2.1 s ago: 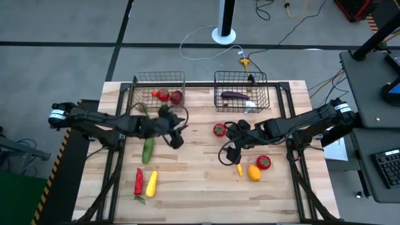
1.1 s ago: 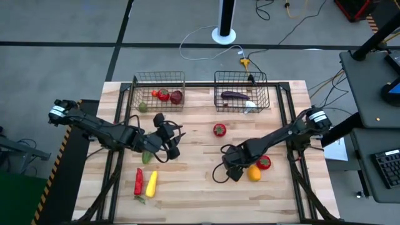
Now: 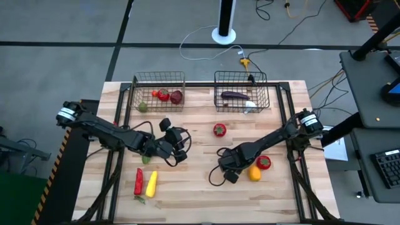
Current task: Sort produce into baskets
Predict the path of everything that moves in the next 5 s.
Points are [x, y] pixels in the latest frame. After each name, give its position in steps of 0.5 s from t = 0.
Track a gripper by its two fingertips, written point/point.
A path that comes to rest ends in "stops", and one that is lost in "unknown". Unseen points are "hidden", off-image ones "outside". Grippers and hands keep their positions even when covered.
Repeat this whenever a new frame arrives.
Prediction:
robot's left gripper: [188, 131]/[190, 136] [187, 138]/[190, 143] [185, 149]/[187, 155] [184, 151]/[185, 157] [184, 151]/[185, 156] [183, 148]/[185, 154] [183, 149]/[185, 154] [184, 149]/[187, 154] [174, 142]/[178, 147] [172, 142]/[175, 147] [186, 152]/[186, 157]
robot's right gripper: [236, 168]/[237, 167] [221, 156]/[222, 154] [221, 106]/[222, 105] [231, 91]/[232, 90] [229, 93]/[230, 92] [230, 97]/[231, 95] [229, 96]/[231, 91] [228, 98]/[231, 93] [223, 126]/[224, 119] [218, 135]/[219, 128] [217, 136]/[218, 128]

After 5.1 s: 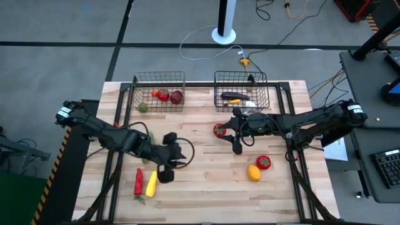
green cucumber: [148, 148] [148, 148] [148, 148] [148, 148] [148, 148] [149, 149] [149, 149] [156, 148] [175, 147] [193, 145] [198, 144]
robot's left gripper: [186, 158]/[186, 162] [156, 144]/[158, 146] [157, 138]/[157, 139] [156, 137]/[157, 137] [147, 140]/[153, 144] [144, 140]/[152, 146] [146, 144]/[153, 149] [156, 141]/[160, 145] [187, 135]/[190, 142] [201, 142]/[203, 150] [202, 137]/[204, 145]
robot's right gripper: [218, 136]/[218, 129] [218, 137]/[218, 129] [218, 137]/[218, 129] [218, 137]/[218, 129] [218, 137]/[218, 129] [218, 137]/[218, 129] [218, 137]/[218, 129] [218, 137]/[218, 130] [219, 142]/[218, 134] [220, 150]/[218, 141] [216, 151]/[214, 137]

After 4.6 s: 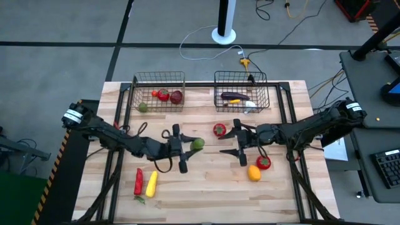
green cucumber: [197, 145] [198, 144] [199, 143] [200, 142] [204, 137] [216, 111] [231, 83] [237, 83] [236, 85] [236, 87] [237, 89]
robot's left gripper: [201, 140]/[203, 147] [203, 136]/[204, 144] [203, 136]/[205, 144] [203, 135]/[205, 145] [200, 134]/[203, 145] [189, 136]/[192, 145] [185, 137]/[189, 146] [185, 137]/[189, 146] [185, 137]/[189, 146] [185, 137]/[189, 146] [183, 147]/[186, 155]
robot's right gripper: [219, 150]/[218, 139] [213, 152]/[212, 138] [198, 152]/[198, 138] [193, 150]/[193, 142] [198, 146]/[198, 138] [220, 115]/[223, 108] [238, 89]/[241, 83] [246, 94]/[248, 88] [243, 92]/[245, 86] [241, 94]/[244, 87] [237, 94]/[241, 87]

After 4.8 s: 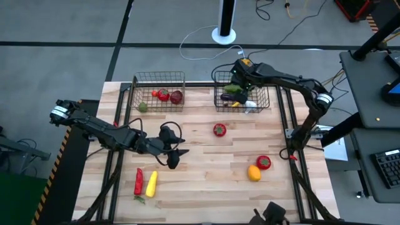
robot's left gripper: [185, 142]/[189, 150] [179, 154]/[183, 161] [180, 150]/[184, 158] [180, 145]/[184, 154] [180, 141]/[185, 150] stops
robot's right gripper: [241, 93]/[245, 85] [229, 97]/[233, 90] [227, 124]/[230, 116] [225, 135]/[227, 125] [222, 137]/[225, 127] [219, 138]/[222, 126] [219, 139]/[222, 127] [216, 138]/[220, 127] [214, 139]/[218, 127] [211, 136]/[216, 125] [210, 136]/[214, 125]

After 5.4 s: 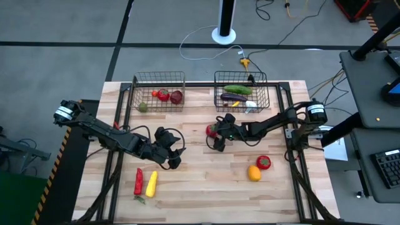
red tomato with green stem: [212, 131] [208, 141] [204, 145] [203, 144] [204, 145] [203, 145] [201, 146] [186, 123] [166, 98] [158, 94] [153, 94]
robot's left gripper: [181, 140]/[185, 148] [185, 139]/[189, 149] [194, 143]/[197, 154] [197, 139]/[203, 153] [200, 141]/[203, 152] [200, 143]/[203, 152] [198, 143]/[201, 152] [184, 124]/[189, 132] [160, 92]/[166, 98] [146, 91]/[153, 95] [146, 88]/[153, 93]
robot's right gripper: [210, 136]/[214, 126] [206, 146]/[208, 135] [204, 151]/[204, 138] [203, 150]/[203, 138] [204, 152]/[204, 139] [204, 153]/[205, 138] [209, 151]/[210, 137] [218, 140]/[221, 126] stops

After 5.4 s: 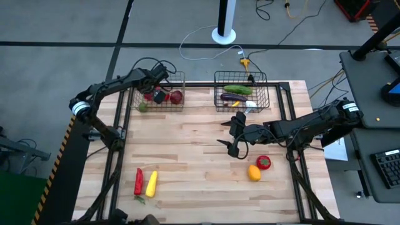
robot's left gripper: [144, 87]/[153, 94] [149, 88]/[158, 95] [166, 109]/[173, 119] [170, 128]/[176, 140] [169, 130]/[177, 141] [169, 127]/[177, 139] stops
robot's right gripper: [217, 139]/[221, 125] [217, 139]/[221, 125] [217, 139]/[221, 125] [220, 139]/[224, 126] [228, 142]/[232, 129] [238, 165]/[244, 153] [251, 181]/[259, 169] [253, 184]/[261, 173] [252, 183]/[260, 173] [246, 183]/[254, 174] [244, 183]/[252, 174]

